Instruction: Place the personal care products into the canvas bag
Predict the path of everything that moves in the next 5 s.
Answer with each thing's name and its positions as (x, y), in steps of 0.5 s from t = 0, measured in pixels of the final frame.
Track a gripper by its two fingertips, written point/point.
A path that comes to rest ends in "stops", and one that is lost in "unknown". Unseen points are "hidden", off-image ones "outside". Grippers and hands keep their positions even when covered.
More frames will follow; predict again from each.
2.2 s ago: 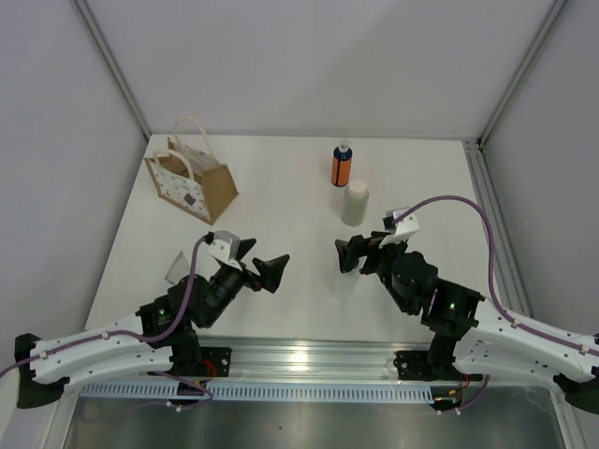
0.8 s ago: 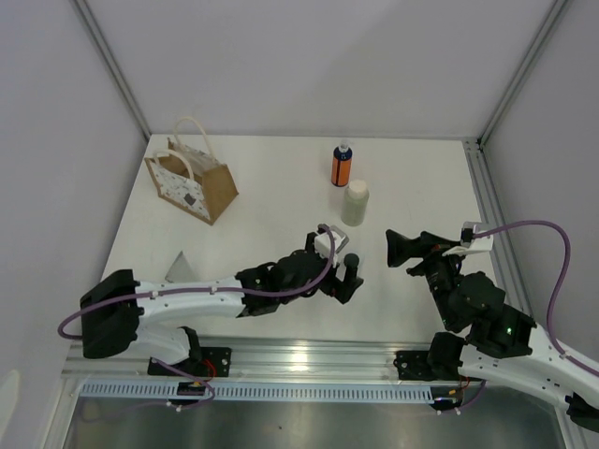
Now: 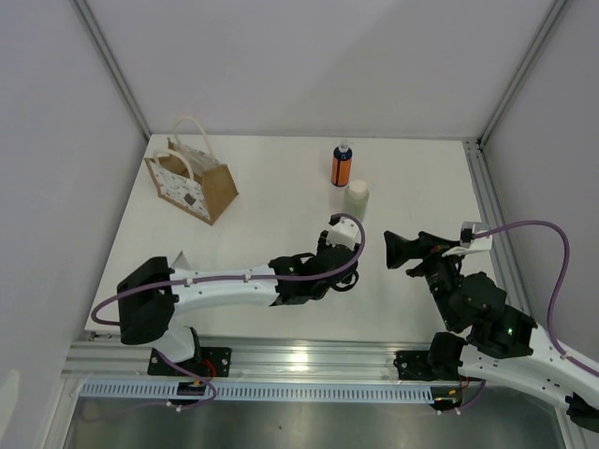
robot's left gripper: (336, 253)/(352, 259) (287, 236)/(303, 239) (277, 235)/(298, 236) (276, 235)/(292, 235) (263, 210)/(280, 208) (189, 146)/(206, 138) (161, 112)/(176, 102) (157, 117)/(172, 108) (154, 134)/(168, 125) (156, 139)/(168, 130) (160, 147)/(172, 139)
robot's right gripper: (387, 231)/(420, 232) (389, 231)/(421, 232) (389, 232)/(421, 232) (389, 232)/(421, 232) (387, 233)/(419, 232) (383, 234)/(415, 233) (377, 235)/(410, 233) (372, 238)/(404, 234) (368, 240)/(400, 235) (363, 241)/(396, 236) (361, 243)/(393, 237)

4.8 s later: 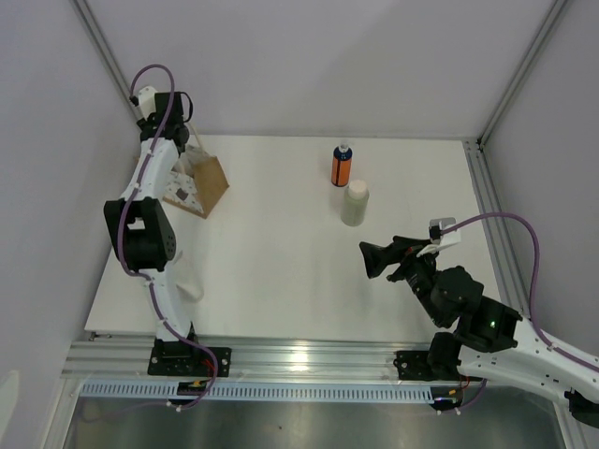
robot's left gripper: (160, 145)/(172, 137) (162, 150)/(174, 141) (158, 146)/(176, 132) (150, 131)/(173, 114) (144, 171)/(175, 153) (251, 196)/(282, 202) (321, 205)/(349, 215) (348, 184)/(377, 194) (349, 186)/(377, 195) (346, 189)/(374, 198) (345, 192)/(371, 200)
robot's right gripper: (362, 242)/(394, 237) (361, 243)/(393, 237) (364, 242)/(395, 237) (364, 242)/(395, 237) (355, 244)/(388, 237) (354, 241)/(389, 234) (372, 235)/(406, 230) (377, 235)/(410, 230) (378, 235)/(411, 230) stops

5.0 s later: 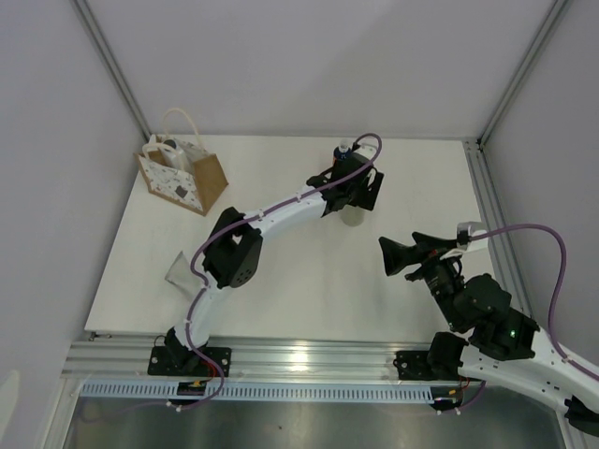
pale green bottle: (355, 203) (336, 213) (319, 220) (317, 220) (315, 220) (315, 220) (310, 218) (297, 214) (265, 184) hidden hidden
robot's left gripper: (345, 191)/(371, 200) (344, 194)/(364, 201) (308, 210)/(330, 216) (306, 209)/(329, 214) (305, 214)/(326, 220) (303, 213)/(326, 219) (300, 210)/(327, 217) (303, 210)/(325, 216) (254, 173)/(278, 175) (187, 121)/(213, 117) (166, 114)/(191, 109)

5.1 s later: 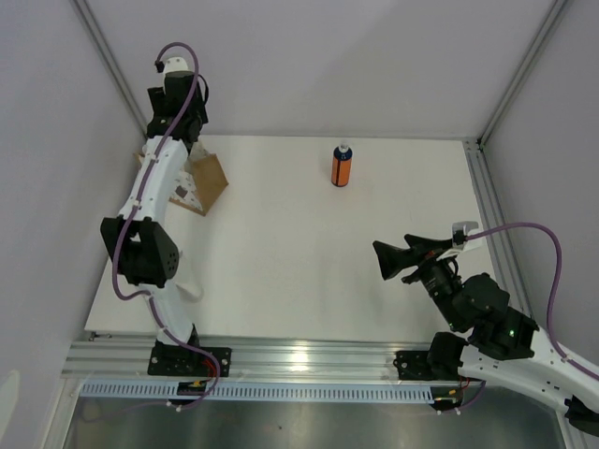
robot's left gripper: (165, 117)/(190, 112) (166, 123)/(190, 118) (170, 123)/(193, 118) (174, 130)/(198, 124) (181, 147)/(204, 143) (185, 161)/(206, 155) (187, 163)/(208, 156) (185, 160)/(210, 153) (195, 146)/(223, 140) (198, 159)/(231, 151) (179, 230)/(214, 227)
robot's right gripper: (376, 241)/(406, 235) (377, 241)/(406, 235) (379, 242)/(407, 236) (379, 243)/(407, 236) (379, 244)/(406, 237) (379, 244)/(406, 237) (379, 245)/(406, 237) (380, 245)/(407, 237) (380, 245)/(407, 237) (370, 245)/(399, 237) (353, 250)/(384, 239)

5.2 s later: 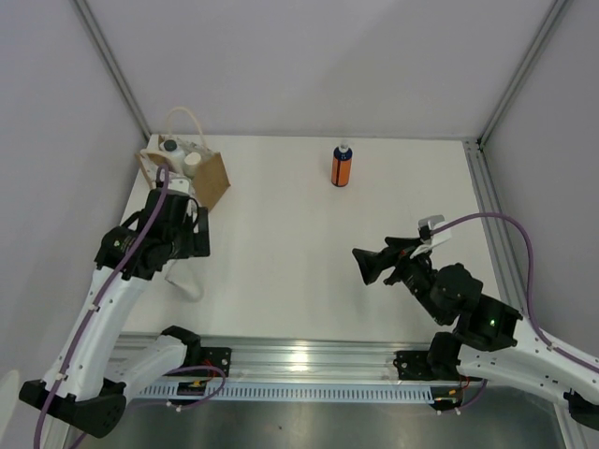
translucent white tube: (185, 277) (185, 277) (185, 277) (187, 277) (197, 270) (220, 254) (224, 251) (224, 251) (224, 251) (222, 251) (219, 245)
robot's left gripper: (169, 245)/(203, 244) (165, 250)/(192, 249) (168, 253)/(187, 253) (179, 253)/(179, 253) (191, 248)/(191, 248) (216, 229)/(216, 229) (210, 224)/(230, 223) (204, 241)/(231, 236) (210, 245)/(229, 240) (212, 249)/(228, 245) (219, 246)/(224, 245)

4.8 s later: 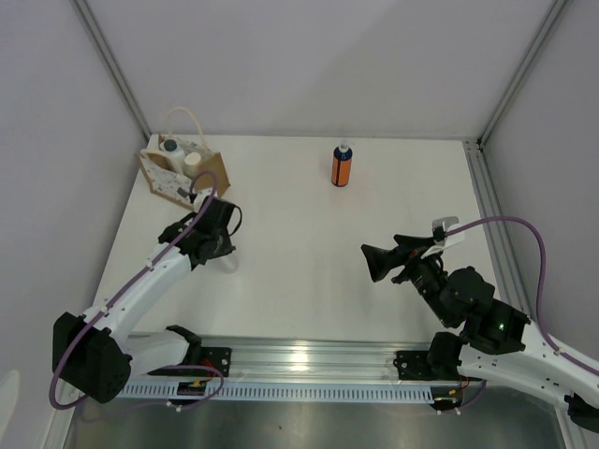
translucent white tube: (221, 251) (217, 239) (209, 182) (192, 150) (188, 141) (188, 143) hidden hidden hidden hidden hidden
robot's left gripper: (219, 248)/(224, 247) (214, 239)/(219, 237) (208, 171)/(213, 169) (181, 137)/(186, 135) (164, 135)/(168, 132) (165, 142)/(168, 140) (178, 165)/(181, 163) (183, 171)/(186, 170) (171, 171)/(194, 159) (180, 145)/(210, 134) (257, 217)/(287, 221)
robot's right gripper: (364, 244)/(395, 235) (363, 245)/(394, 235) (361, 246)/(392, 236) (360, 249)/(389, 238) (358, 250)/(388, 239) (358, 250)/(388, 239) (358, 251)/(387, 240) (357, 252)/(386, 240) (356, 254)/(384, 241) (356, 253)/(384, 241) (352, 242)/(386, 232)

